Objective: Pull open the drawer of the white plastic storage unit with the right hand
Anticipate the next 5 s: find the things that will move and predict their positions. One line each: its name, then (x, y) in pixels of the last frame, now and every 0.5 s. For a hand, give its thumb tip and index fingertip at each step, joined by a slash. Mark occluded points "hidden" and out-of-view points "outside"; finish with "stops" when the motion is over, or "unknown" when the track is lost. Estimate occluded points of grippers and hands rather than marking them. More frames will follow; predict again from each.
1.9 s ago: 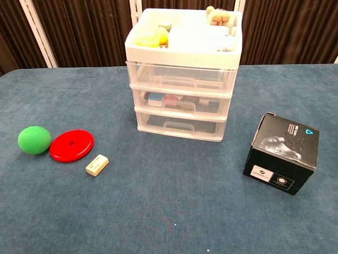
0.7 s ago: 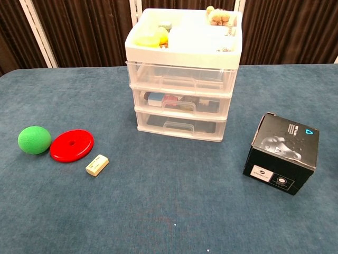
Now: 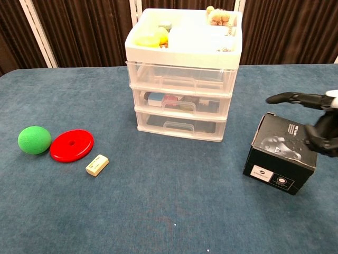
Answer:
white plastic storage unit: (183, 73) (183, 73) (183, 73) (183, 73) (183, 73) (183, 73) (183, 73) (180, 74) (173, 76) (165, 80) (161, 83)
clear plastic drawer: (182, 76) (182, 76) (182, 76) (182, 76) (182, 76) (182, 76) (182, 76) (177, 77) (167, 80) (155, 88) (147, 97)
right robot hand: (307, 126)/(267, 101) (246, 114)/(219, 94) (210, 105)/(195, 90) (193, 105)/(184, 91) (179, 101)/(176, 88) (166, 92)/(168, 85) (162, 89)/(165, 85) (154, 87)/(158, 84) (141, 88)/(146, 86) (129, 100)/(133, 97) (119, 114)/(123, 109)

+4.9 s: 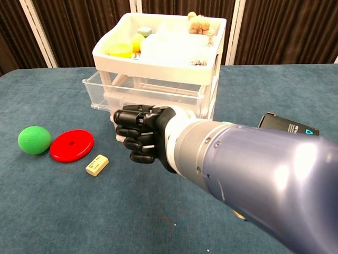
right robot hand: (120, 112)/(123, 108) (115, 122)/(125, 113) (118, 129)/(127, 118) (128, 147)/(125, 135) (137, 164)/(125, 154) (153, 167)/(131, 163) (168, 153)/(141, 154) (175, 115)/(147, 118) (164, 81)/(142, 75) (166, 103)/(147, 92) (165, 111)/(144, 106)

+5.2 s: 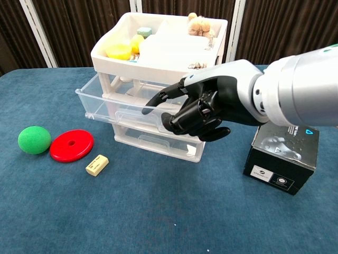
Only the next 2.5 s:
clear plastic drawer: (145, 104) (142, 115) (138, 117) stops
right robot hand: (165, 114)/(143, 112) (169, 128)/(145, 126) (166, 132)/(143, 124) (176, 138)/(165, 98) (248, 105)/(226, 67) (296, 97)/(278, 53)

